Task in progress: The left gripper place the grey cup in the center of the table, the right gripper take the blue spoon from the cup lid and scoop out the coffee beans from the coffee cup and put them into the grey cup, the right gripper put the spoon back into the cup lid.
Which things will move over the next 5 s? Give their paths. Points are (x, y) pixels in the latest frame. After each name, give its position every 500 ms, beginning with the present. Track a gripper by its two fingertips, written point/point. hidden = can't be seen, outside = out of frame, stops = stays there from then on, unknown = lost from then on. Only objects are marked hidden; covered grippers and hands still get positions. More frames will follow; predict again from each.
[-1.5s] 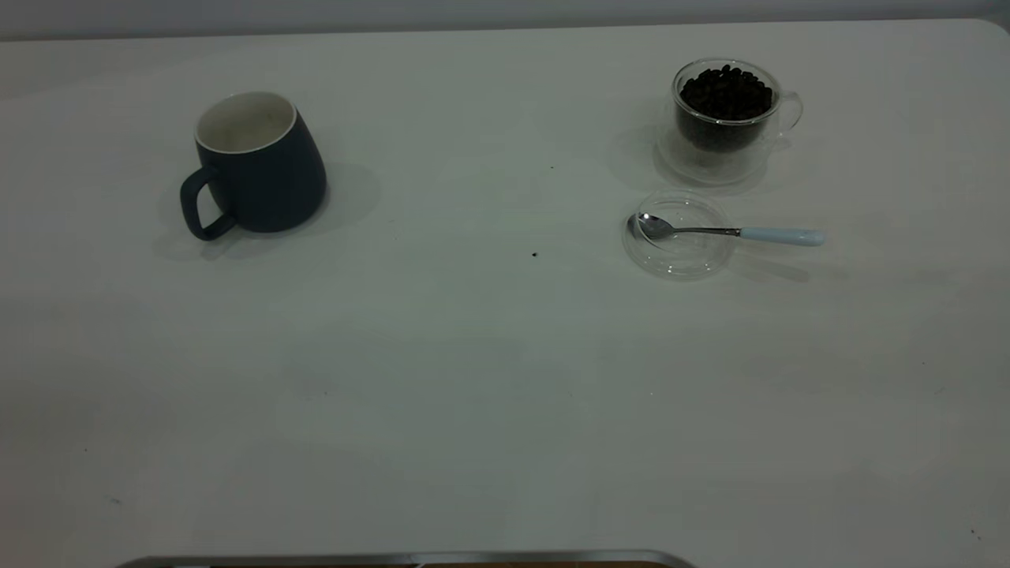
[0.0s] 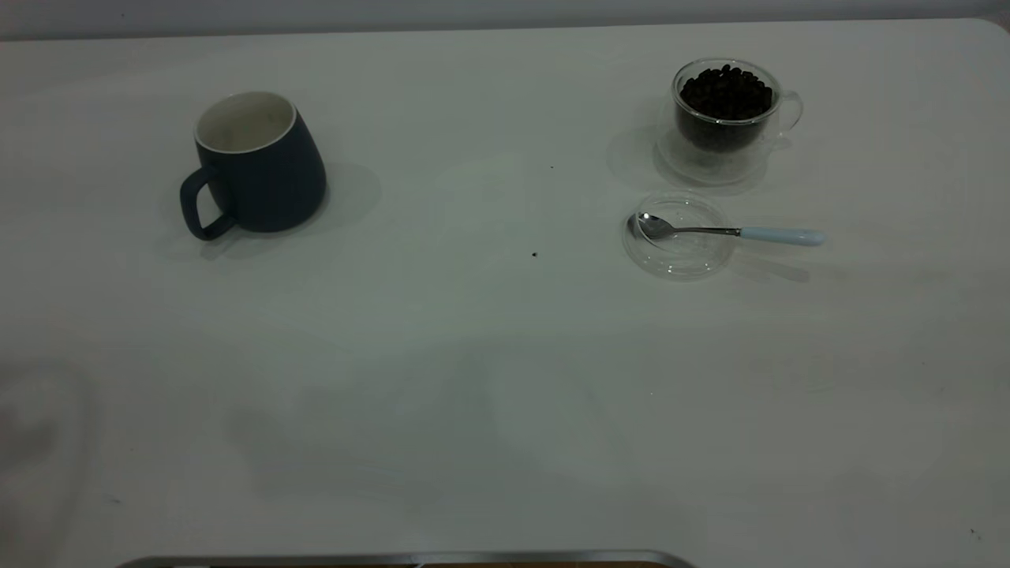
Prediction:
dark grey mug: (257, 164) (257, 164) (257, 164) (257, 164) (281, 160) (320, 157) (385, 156) (449, 155) (462, 155) stops
robot's left gripper: outside outside outside (103, 145)/(142, 164) (194, 145)/(211, 180) (257, 155)/(265, 195) (347, 152)/(349, 195) (400, 151)/(400, 195) (398, 151)/(400, 194) (261, 83)/(264, 118) outside

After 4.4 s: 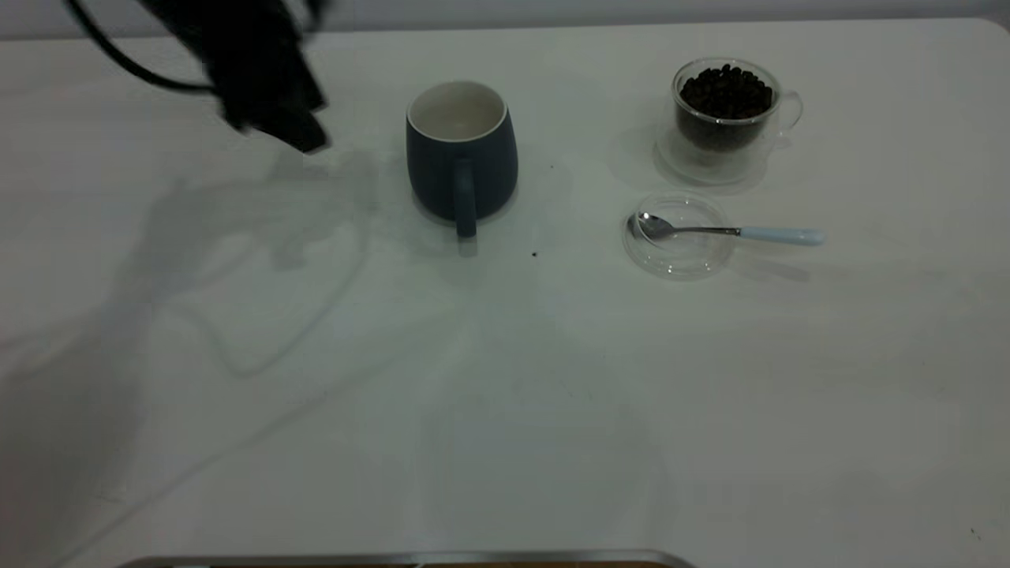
robot's left gripper: (322, 108)/(324, 147) outside outside outside outside outside outside outside stops

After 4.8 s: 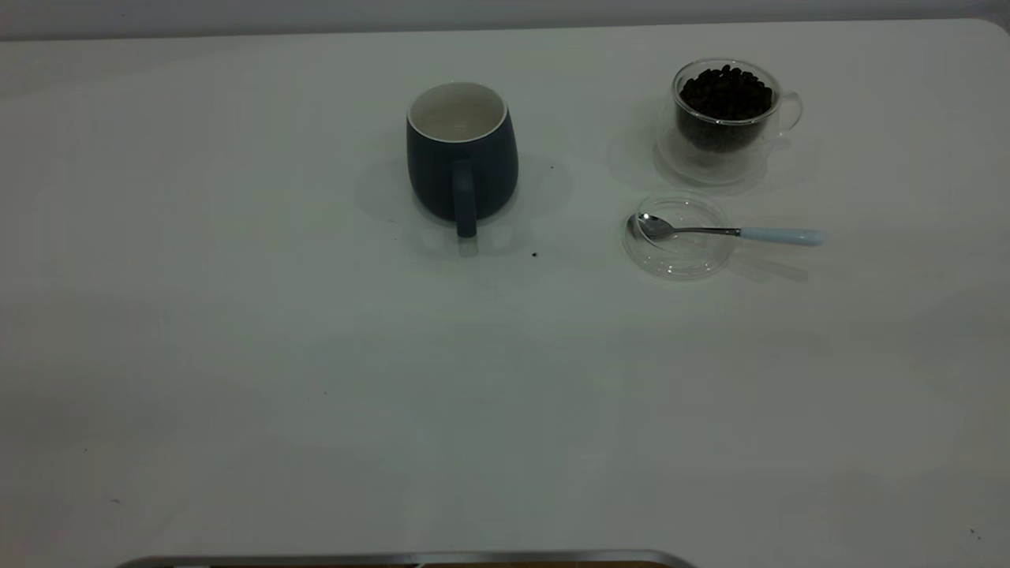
blue-handled spoon: (726, 232) (726, 232) (726, 232) (726, 232) (726, 232) (726, 232) (724, 227) (718, 206) (711, 185) (743, 108) (809, 61)
clear glass lid: (679, 237) (679, 237) (679, 237) (679, 237) (679, 236) (679, 234) (676, 232) (663, 227) (651, 221) stops
robot's right gripper: outside outside (848, 197)/(914, 227) (815, 203)/(859, 241) (779, 231)/(816, 268) (733, 233)/(766, 273) (732, 230)/(757, 262) (733, 247)/(737, 253) (739, 220)/(743, 225) (756, 117)/(759, 124) (842, 79)/(845, 87)

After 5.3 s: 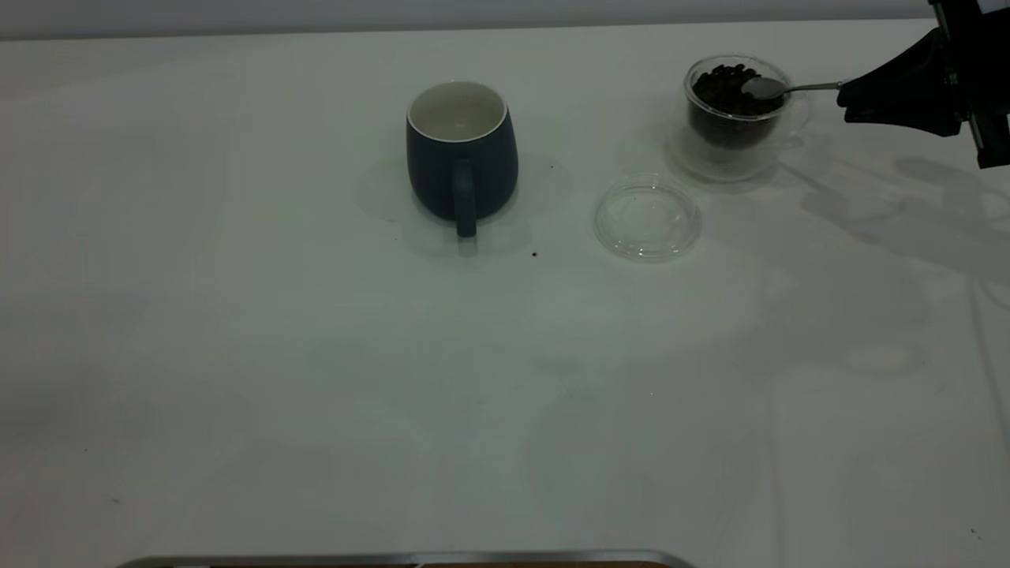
blue-handled spoon: (830, 87) (822, 96) (813, 91) (825, 73) (803, 70) (676, 79) (563, 101) (532, 122) (543, 126) (564, 133) (629, 155)
robot's right gripper: (845, 103)/(848, 111) (826, 116)/(829, 124) (811, 112)/(814, 121) (832, 101)/(834, 110) (842, 85)/(843, 95) (686, 99)/(688, 109) (553, 117)/(556, 127) (546, 149)/(551, 156) (556, 157)/(561, 162) (557, 159)/(562, 162) (631, 68)/(635, 73)

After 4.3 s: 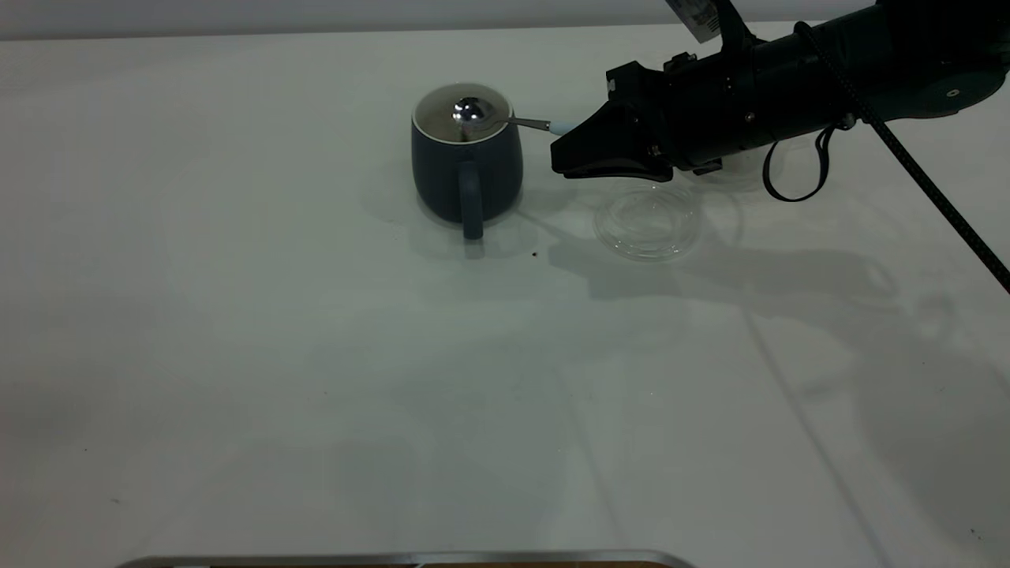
blue-handled spoon: (541, 125) (606, 147) (670, 170) (719, 190) (709, 199) (699, 209) (688, 217) stops
robot's right gripper: (557, 159)/(563, 162) (564, 113)/(569, 117) (741, 141)/(744, 149) (733, 230)/(737, 237) (722, 247)/(726, 254) (716, 234)/(720, 241) (709, 251)/(715, 262) (704, 253)/(728, 291) (795, 227)/(840, 254) outside outside

